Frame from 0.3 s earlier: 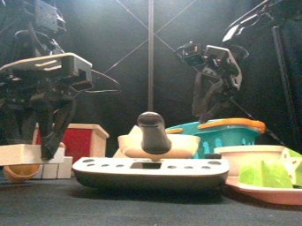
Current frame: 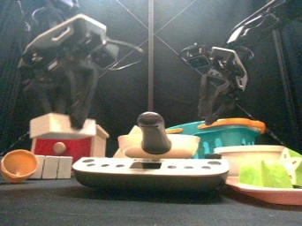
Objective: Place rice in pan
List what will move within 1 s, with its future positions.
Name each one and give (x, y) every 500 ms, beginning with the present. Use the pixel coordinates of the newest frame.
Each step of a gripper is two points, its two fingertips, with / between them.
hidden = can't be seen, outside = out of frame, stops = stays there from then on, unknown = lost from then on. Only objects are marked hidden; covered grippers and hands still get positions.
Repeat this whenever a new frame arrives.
pale wooden rice block: (62, 126) (127, 105) (150, 133)
orange toy fruit half: (19, 166) (4, 166) (5, 166)
left gripper: (77, 129)/(58, 125) (138, 104)/(123, 102) (161, 133)/(146, 131)
right gripper: (208, 125)/(201, 117) (220, 122)/(214, 114) (229, 128)/(223, 119)

